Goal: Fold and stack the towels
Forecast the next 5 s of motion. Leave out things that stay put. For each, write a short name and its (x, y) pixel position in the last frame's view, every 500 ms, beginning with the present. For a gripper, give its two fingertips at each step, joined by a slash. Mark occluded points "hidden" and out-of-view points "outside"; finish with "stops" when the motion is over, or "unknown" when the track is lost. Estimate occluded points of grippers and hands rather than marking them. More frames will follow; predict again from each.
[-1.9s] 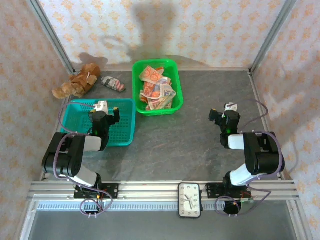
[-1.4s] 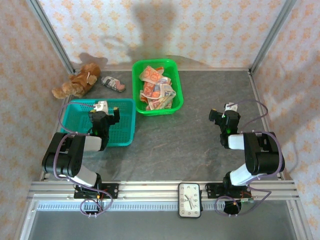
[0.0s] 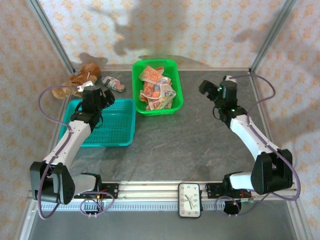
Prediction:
green plastic basket: (158, 87) (158, 87) (167, 87) (177, 88) (225, 90) (229, 90) (233, 90) (235, 90) stops
striped RABBIT towel: (161, 95) (161, 95) (171, 96) (182, 97) (229, 99) (231, 99) (235, 99) (240, 99) stops
pale orange patterned towel: (154, 82) (154, 82) (162, 81) (170, 81) (218, 83) (222, 83) (223, 82) stops
dark orange patterned towel: (155, 97) (155, 97) (165, 98) (174, 98) (221, 100) (224, 100) (229, 100) (233, 100) stops
robot's left gripper: (89, 101)/(107, 93) (96, 106)/(113, 97) (99, 108)/(115, 99) (99, 108)/(115, 100) (99, 108)/(115, 99) (102, 104)/(118, 96) stops
robot's right gripper: (205, 84)/(220, 92) (154, 88)/(169, 92) (151, 97)/(161, 101) (181, 99)/(190, 103) (225, 101)/(235, 108) (216, 97)/(227, 103) (219, 106)/(226, 110) (233, 97)/(240, 101) (240, 90)/(248, 95) (241, 94)/(249, 100) (240, 99)/(242, 101)

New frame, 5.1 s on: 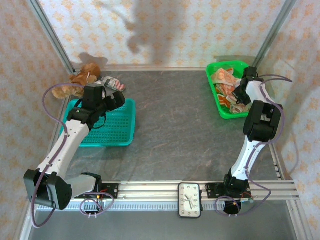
striped RABBIT towel: (241, 98) (243, 91) (236, 71) (207, 89) (202, 100) (197, 100) (190, 99) (181, 98) (166, 101) stops
robot's left gripper: (103, 104)/(120, 97) (109, 104)/(126, 98) (115, 99)/(132, 94) (117, 95)/(134, 90) (112, 94)/(129, 88) (110, 94)/(128, 89) (113, 95)/(130, 90) (107, 101)/(125, 96) (112, 109)/(129, 104) (151, 119)/(163, 118) (179, 129)/(183, 130)
robot's right gripper: (240, 100)/(241, 100) (250, 75)/(250, 75) (249, 40)/(249, 40) (225, 41)/(226, 41) (208, 73)/(208, 73) (211, 62)/(211, 62) (222, 63)/(222, 63) (164, 55)/(174, 57) (166, 75)/(178, 77) (197, 97)/(215, 103) (215, 110)/(231, 120)

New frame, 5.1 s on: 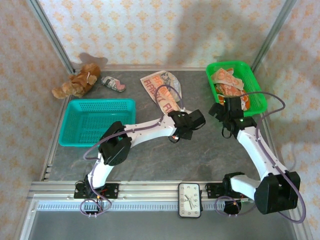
striped RABBIT towel: (166, 100) (166, 100) (166, 100) (165, 101) (164, 101) (163, 101) (163, 101) (164, 94) (167, 80) (174, 73) (176, 86)
robot's left gripper: (179, 130)/(184, 132) (180, 131)/(186, 133) (182, 133)/(182, 133) (159, 118)/(159, 118) (154, 121)/(154, 121) (154, 121)/(154, 121) (155, 122)/(155, 122) (152, 108)/(152, 108) (143, 60)/(143, 60) (149, 38)/(149, 38) (153, 43)/(153, 43)
robot's right gripper: (216, 110)/(231, 120) (216, 111)/(232, 121) (214, 112)/(229, 122) (196, 118)/(204, 121) (179, 125)/(184, 127) (177, 128)/(183, 129) (180, 128)/(182, 128) (185, 108)/(185, 108) (199, 63)/(199, 63) (201, 35)/(201, 35) (203, 38)/(203, 38)

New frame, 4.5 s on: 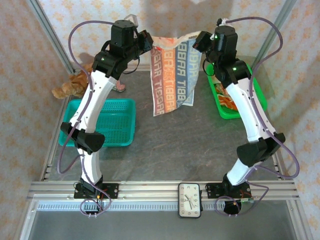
striped RABBIT towel: (174, 73) (176, 86) (179, 99) (175, 103) (171, 104) (172, 109) (172, 113) stops
robot's left gripper: (149, 38)/(149, 38) (153, 43)/(153, 43) (145, 63)/(145, 63) (149, 64)/(149, 64) (149, 74)/(149, 74) (148, 97)/(148, 97) (150, 104)/(150, 104) (149, 112)/(149, 112) (150, 119)/(150, 119) (151, 126)/(151, 126) (147, 127)/(154, 125)
robot's right gripper: (201, 35)/(201, 35) (203, 38)/(203, 38) (215, 60)/(215, 60) (207, 65)/(207, 65) (192, 73)/(192, 73) (191, 97)/(191, 97) (191, 105)/(191, 105) (193, 112)/(193, 112) (195, 120)/(195, 120) (194, 126)/(195, 126) (191, 126)/(197, 128)

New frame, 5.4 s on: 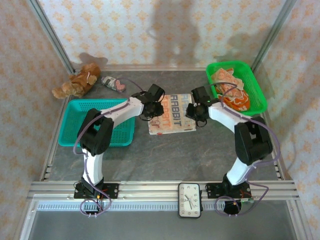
striped RABBIT towel: (171, 114) (172, 119) (172, 124) (172, 128) stops
robot's left gripper: (156, 113)/(159, 113) (155, 122)/(156, 122) (156, 126)/(157, 126) (151, 111)/(151, 111) (150, 111)/(150, 111) (147, 106)/(150, 105) (147, 106)/(151, 106) (147, 107)/(151, 106) (148, 107)/(149, 107) (149, 106)/(149, 106) (151, 106)/(151, 106)
robot's right gripper: (189, 115)/(191, 116) (192, 128)/(192, 129) (192, 134)/(193, 134) (190, 109)/(190, 109) (192, 109)/(192, 109) (191, 104)/(195, 106) (191, 105)/(195, 107) (191, 106)/(195, 107) (193, 107)/(195, 108) (193, 107)/(193, 107) (190, 105)/(195, 107)

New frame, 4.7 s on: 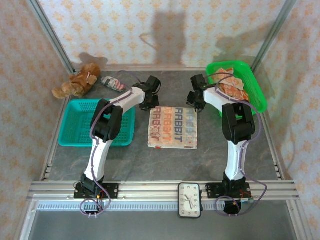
robot's left gripper: (151, 106)/(151, 106) (151, 106)/(151, 106) (151, 107)/(151, 107) (150, 108)/(150, 108) (150, 106)/(150, 106) (149, 101)/(149, 101) (150, 111)/(150, 111) (150, 123)/(150, 123) (152, 127)/(152, 127) (149, 132)/(156, 131) (150, 135)/(155, 134)
robot's right gripper: (190, 104)/(194, 105) (191, 108)/(196, 110) (193, 108)/(198, 110) (192, 109)/(197, 111) (195, 108)/(195, 108) (196, 99)/(196, 99) (198, 110)/(198, 110) (199, 121)/(199, 121) (197, 127)/(202, 129) (197, 130)/(202, 132) (198, 136)/(201, 137)

